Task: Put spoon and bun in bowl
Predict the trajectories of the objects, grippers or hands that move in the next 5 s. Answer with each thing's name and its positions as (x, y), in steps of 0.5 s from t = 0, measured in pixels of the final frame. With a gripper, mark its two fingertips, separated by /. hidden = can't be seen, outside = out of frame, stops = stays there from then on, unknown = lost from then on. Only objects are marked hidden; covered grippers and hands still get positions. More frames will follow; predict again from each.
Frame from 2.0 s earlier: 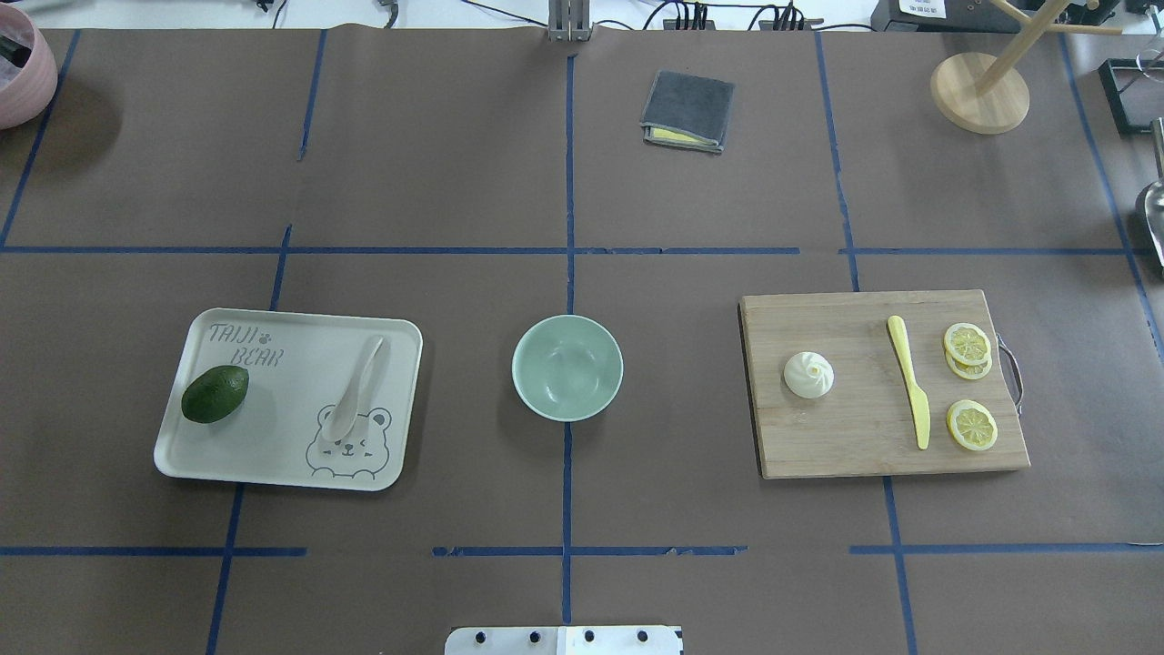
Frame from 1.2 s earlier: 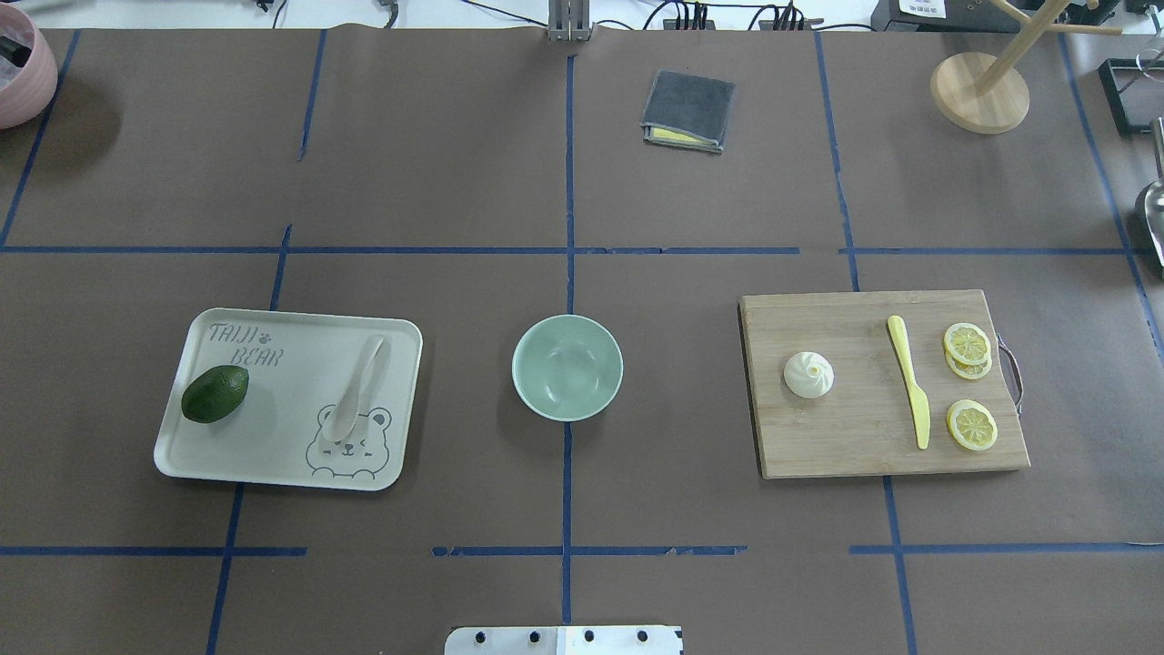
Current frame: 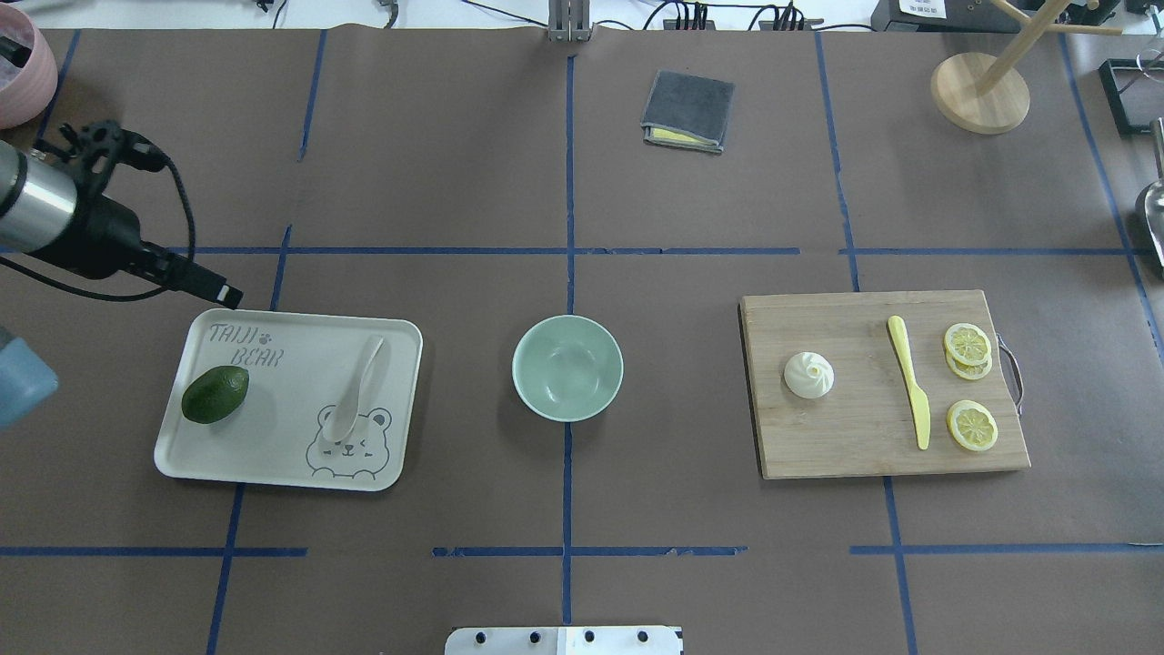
white ceramic spoon: (355, 389) (355, 389) (355, 389) (355, 389) (357, 387) (373, 377) (466, 349) (552, 330) (566, 343) stops
robot's left gripper: (188, 284)/(239, 304) (290, 336)/(345, 359) (320, 353)/(376, 376) (337, 363)/(382, 382) (352, 369)/(373, 378) (376, 365)/(386, 369) (464, 333)/(475, 334) (552, 312)/(564, 313) (551, 317)/(584, 322) (486, 285)/(553, 297) (379, 246)/(442, 268)
robot's right gripper: (1162, 261)/outside (1156, 273)/outside (1146, 279)/outside (1141, 283)/outside (1140, 283)/outside (1139, 282)/outside (1138, 281)/outside (1134, 284)/outside (1128, 280)/outside (989, 287)/(1044, 286) (816, 331)/(874, 340)

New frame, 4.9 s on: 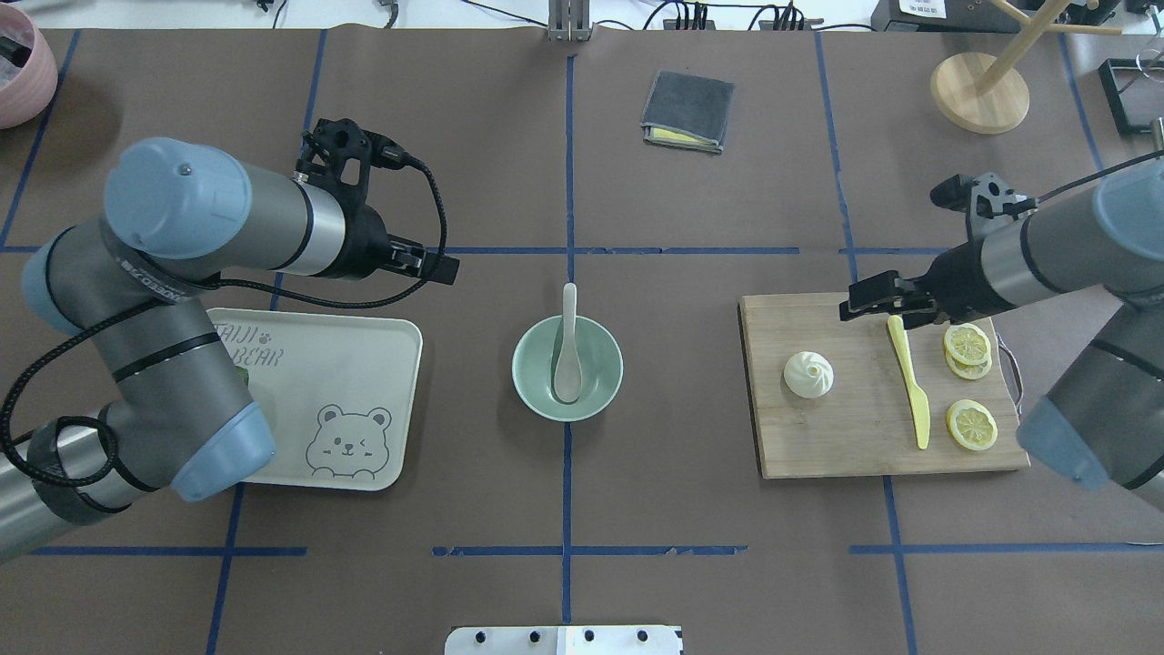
white steamed bun: (807, 375) (807, 375) (807, 375) (807, 375) (807, 375) (802, 373) (750, 355) (648, 345) (575, 367) (582, 384) (584, 388)
robot's left gripper: (395, 249)/(458, 270) (364, 242)/(426, 265) (360, 243)/(423, 266) (361, 241)/(424, 264) (358, 241)/(421, 265) (350, 242)/(414, 266) (347, 242)/(411, 266) (333, 249)/(397, 274) (332, 249)/(396, 274) (312, 253)/(374, 282) (145, 224)/(201, 266)
robot's right gripper: (840, 317)/(897, 326) (784, 377)/(844, 383) (780, 380)/(839, 384) (774, 378)/(830, 382) (781, 381)/(816, 383) (782, 381)/(814, 383) (745, 359)/(759, 360) (626, 341)/(645, 346) (559, 343)/(600, 356) (570, 327)/(639, 349) (797, 269)/(865, 289)

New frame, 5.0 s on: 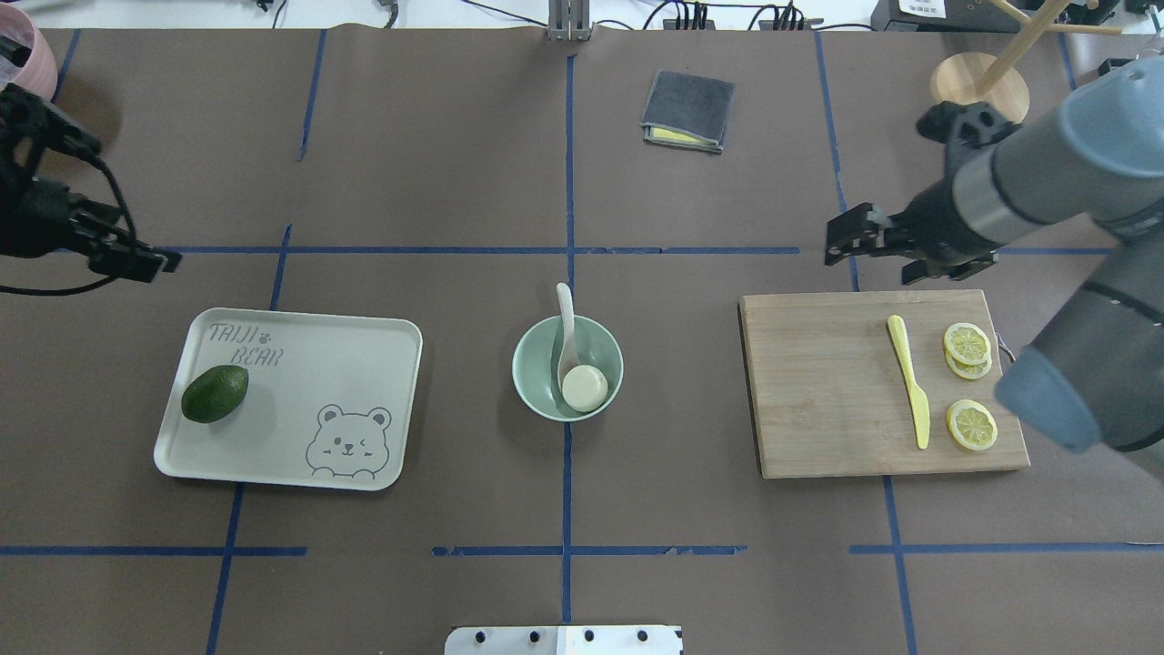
robot's left gripper: (124, 221)/(180, 263) outside outside outside outside outside outside outside outside stops
robot's right gripper: (821, 263)/(889, 282) (1094, 210)/outside outside outside outside outside outside outside outside outside outside

